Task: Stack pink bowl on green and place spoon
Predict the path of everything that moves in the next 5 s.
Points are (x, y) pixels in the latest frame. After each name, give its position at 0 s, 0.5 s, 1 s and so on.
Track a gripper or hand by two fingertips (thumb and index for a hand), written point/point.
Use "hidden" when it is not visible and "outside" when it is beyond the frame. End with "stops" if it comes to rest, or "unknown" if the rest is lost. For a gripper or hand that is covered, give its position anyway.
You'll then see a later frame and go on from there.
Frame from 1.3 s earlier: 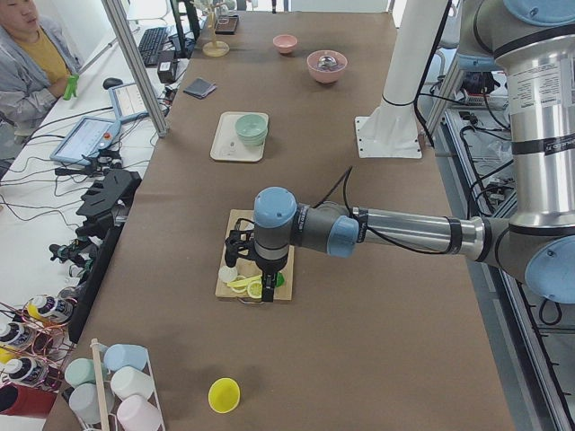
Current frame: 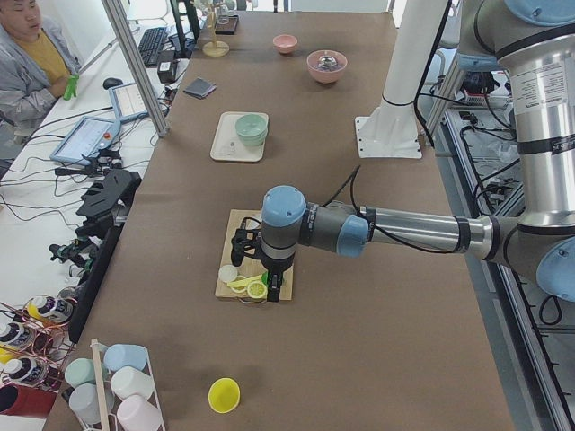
small pink bowl: (285, 43) (285, 43) (285, 43) (285, 43) (285, 43) (285, 43) (285, 43) (285, 44) (281, 47) (271, 53) (262, 71)
left gripper: (272, 302)/(273, 298) (272, 298)/(273, 295) (272, 295)/(274, 292) (272, 292)/(274, 288) (269, 278)/(270, 275) (265, 264)/(266, 261) (262, 255)/(263, 252) (262, 254)/(263, 250) (260, 251)/(261, 247) (257, 246)/(257, 242) (252, 235)/(252, 232)
right gripper: outside outside outside (277, 21)/(277, 18) (278, 27)/(278, 25) (279, 35)/(279, 32) (281, 39)/(281, 36) (283, 40)/(282, 37) (280, 42)/(279, 39) (271, 46)/(271, 43) (266, 64)/(266, 60)
person's hand: (69, 80)/(72, 84) (80, 88)/(85, 92) (91, 96)/(98, 100) (102, 104)/(111, 108) (101, 105)/(110, 109) (100, 106)/(107, 110) stops

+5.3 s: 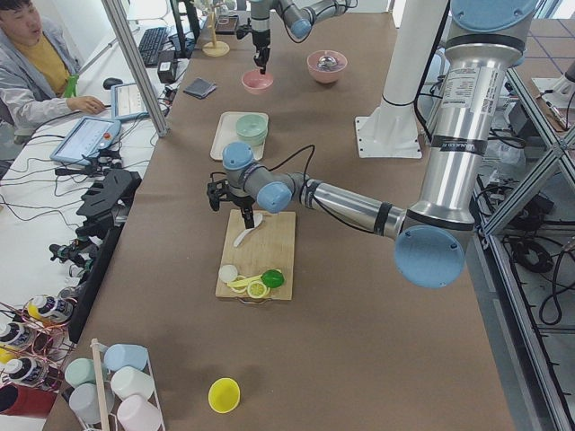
small pink bowl: (257, 82) (253, 94) (250, 107) (248, 114) (247, 115) (248, 116) (248, 117) (249, 119) (250, 122) stops
white spoon: (249, 229) (249, 229) (249, 229) (249, 229) (249, 229) (249, 229) (250, 225) (248, 193) (247, 160) (245, 130) (246, 128)
left gripper: (250, 229)/(249, 225) (252, 232)/(250, 228) (254, 235)/(250, 231) (255, 236)/(250, 233) (256, 235)/(250, 233) (254, 234)/(249, 231) (251, 228)/(248, 225) (251, 195)/(248, 192) (250, 161)/(247, 159) (250, 131)/(247, 129) (252, 126)/(248, 125)
right gripper: (262, 75)/(263, 71) (259, 87)/(261, 84) (257, 100)/(259, 97) (255, 107)/(258, 104) (254, 108)/(257, 106) (255, 110)/(257, 107) (255, 108)/(258, 105) (254, 90)/(259, 87) (253, 73)/(260, 69) (253, 56)/(261, 52) (253, 54)/(261, 49)

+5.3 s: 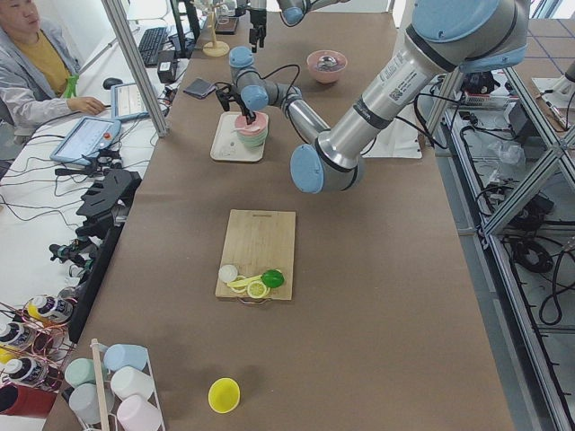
left gripper: (252, 123)/(248, 122) (255, 148)/(255, 146) (258, 175)/(262, 171) (251, 230)/(256, 225) (245, 285)/(251, 280) (243, 310)/(249, 305) (246, 310)/(252, 306) (248, 310)/(254, 306) (249, 311)/(256, 308) (251, 313)/(258, 309) (252, 316)/(259, 312)
right gripper: (253, 53)/(261, 48) (256, 47)/(262, 42) (259, 42)/(263, 36) (263, 31)/(266, 27) (267, 20)/(269, 18) (270, 15)/(271, 13) stops

